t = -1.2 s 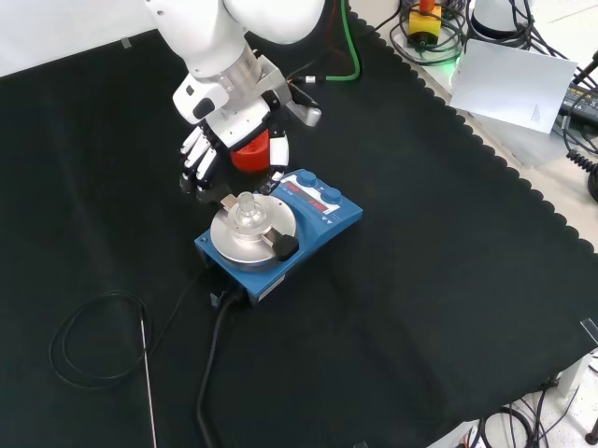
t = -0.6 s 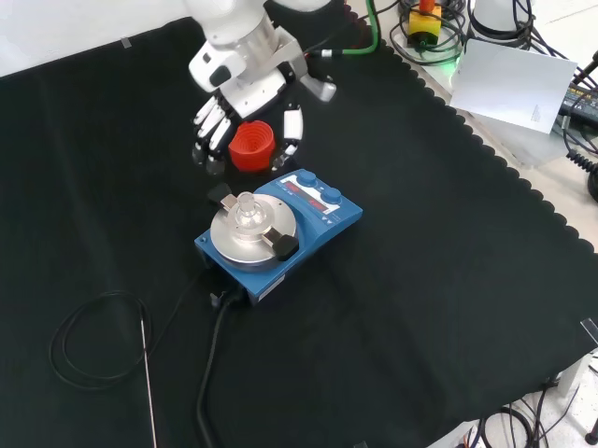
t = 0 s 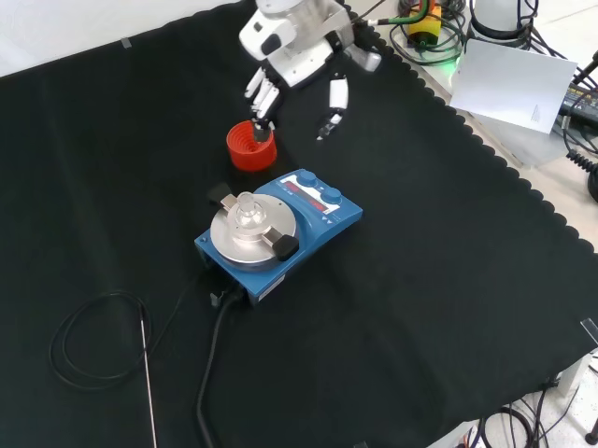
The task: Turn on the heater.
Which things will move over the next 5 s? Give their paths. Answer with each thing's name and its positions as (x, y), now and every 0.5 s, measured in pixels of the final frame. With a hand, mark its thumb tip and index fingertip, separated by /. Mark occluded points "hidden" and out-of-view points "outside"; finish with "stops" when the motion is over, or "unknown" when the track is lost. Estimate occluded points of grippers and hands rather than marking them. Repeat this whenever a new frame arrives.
white five-fingered robot hand: (320, 138)/(261, 139) (348, 124)/(288, 126) (364, 122)/(309, 130) (369, 130)/(321, 145) (374, 143)/(326, 164) (378, 156)/(331, 184) (382, 161)/(335, 191) (379, 161)/(332, 191) (374, 160)/(328, 190) stops

